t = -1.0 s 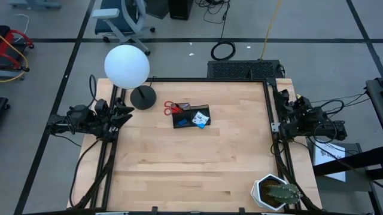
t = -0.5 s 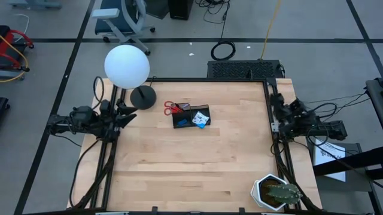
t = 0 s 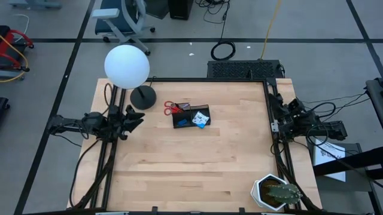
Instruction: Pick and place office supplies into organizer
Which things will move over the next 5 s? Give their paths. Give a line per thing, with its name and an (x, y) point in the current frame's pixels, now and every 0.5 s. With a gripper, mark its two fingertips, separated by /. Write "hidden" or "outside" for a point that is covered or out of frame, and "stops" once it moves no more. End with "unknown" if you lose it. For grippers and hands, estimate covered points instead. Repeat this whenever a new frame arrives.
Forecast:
robot's left gripper: (145, 115)/(143, 121) (146, 118)/(144, 122) (147, 121)/(146, 127) (151, 127)/(150, 133) stops
robot's right gripper: (267, 103)/(265, 96) (261, 105)/(260, 99) (247, 112)/(248, 106) (239, 133)/(238, 125) stops

